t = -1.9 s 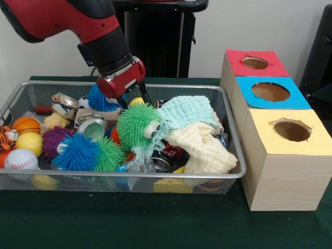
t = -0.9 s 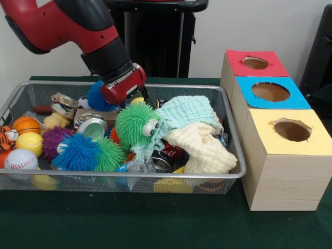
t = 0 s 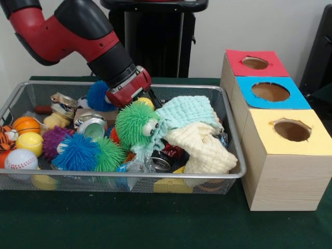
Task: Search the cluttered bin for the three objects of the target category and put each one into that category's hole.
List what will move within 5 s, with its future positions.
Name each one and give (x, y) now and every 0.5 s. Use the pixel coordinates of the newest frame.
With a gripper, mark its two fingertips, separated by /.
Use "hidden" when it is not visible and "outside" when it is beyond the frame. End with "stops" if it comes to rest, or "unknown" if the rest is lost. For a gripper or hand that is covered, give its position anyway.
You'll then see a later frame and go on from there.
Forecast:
mint green cloth: (179, 117) (180, 116) (182, 116) (183, 116) (187, 117) (186, 117) (186, 117) (186, 118) (166, 106) (144, 93) (116, 71)
cream cloth: (202, 148) (202, 148) (204, 148) (204, 148) (205, 147) (205, 147) (205, 147) (205, 147) (202, 145) (199, 142) (198, 142)
green spiky ball with eyes: (137, 125) (137, 125) (138, 126) (139, 127) (143, 128) (143, 128) (143, 127) (143, 127) (146, 135) (148, 143) (146, 143)
gripper: (159, 113)/(148, 124) (168, 106)/(157, 118) (174, 100)/(163, 112) (178, 101)/(167, 112) (188, 102)/(179, 114) (186, 107)/(179, 115) (180, 112)/(180, 112) (179, 112)/(179, 112) (157, 100)/(157, 100) (130, 65)/(130, 65) (116, 26)/(116, 26)

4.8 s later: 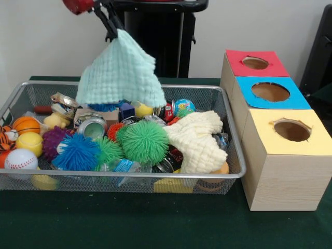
mint green cloth: (120, 76) (105, 59) (99, 54) (104, 39) (139, 14) (146, 18) (148, 64) (121, 65) (81, 69) (64, 70) (56, 74)
gripper: (118, 31)/(118, 31) (108, 13)/(108, 13) (92, 11)/(92, 11) outside outside outside (146, 16)/(146, 16) (117, 23)/(117, 23) (73, 23)/(73, 23) (54, 23)/(54, 23) (45, 22)/(43, 23)

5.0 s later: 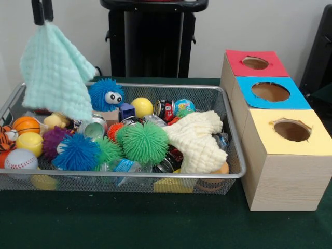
mint green cloth: (56, 74) (67, 138) stops
gripper: (45, 22)/(43, 23) (45, 22)/(31, 27) (60, 18)/(45, 23) (98, 15)/(84, 18) (150, 53)/(139, 57) (172, 84)/(162, 89) (160, 100)/(149, 107) (163, 110)/(152, 118) (165, 115)/(154, 124) (187, 115)/(177, 126) (202, 115)/(194, 126)

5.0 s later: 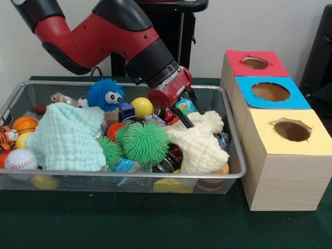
cream cloth: (199, 143) (202, 144) (204, 145) (202, 144) (192, 134) (169, 113) (151, 98) (128, 78) (126, 71) (128, 76) (102, 41)
gripper: (202, 115)/(194, 126) (213, 122)/(207, 132) (213, 132)/(213, 132) (212, 133)/(212, 133) (196, 106)/(196, 106) (165, 75)/(165, 75) (145, 57)/(145, 57) (128, 38)/(128, 38) (124, 28)/(124, 28) (126, 5)/(126, 5) outside

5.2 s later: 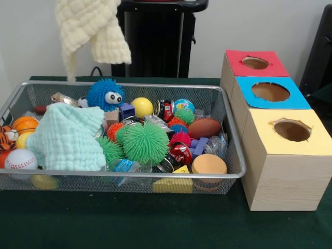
cream cloth: (93, 29) (90, 37) (130, 62) (183, 94) (177, 105) (165, 113) (166, 120) (174, 129) stops
gripper: outside outside outside (194, 46)/(194, 46) (185, 64)/(185, 64) (166, 78)/(166, 78) (166, 82)/(162, 87) (157, 87)/(157, 87) (140, 91)/(140, 91) (108, 97)/(108, 97) (89, 117)/(89, 117)

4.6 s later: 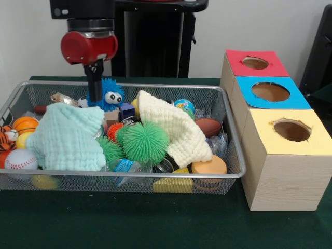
cream cloth: (174, 130) (174, 130) (174, 130) (174, 130) (174, 130) (176, 129) (183, 128) (189, 125) (187, 125) stops
gripper: (100, 99)/(100, 99) (93, 122)/(93, 122) (99, 143)/(99, 143) (95, 156)/(95, 156) (105, 148)/(105, 148) (133, 126)/(133, 126) (174, 120)/(174, 120) (210, 114)/(210, 114) (200, 113)/(200, 113) (173, 113)/(173, 113) (137, 123)/(137, 123)

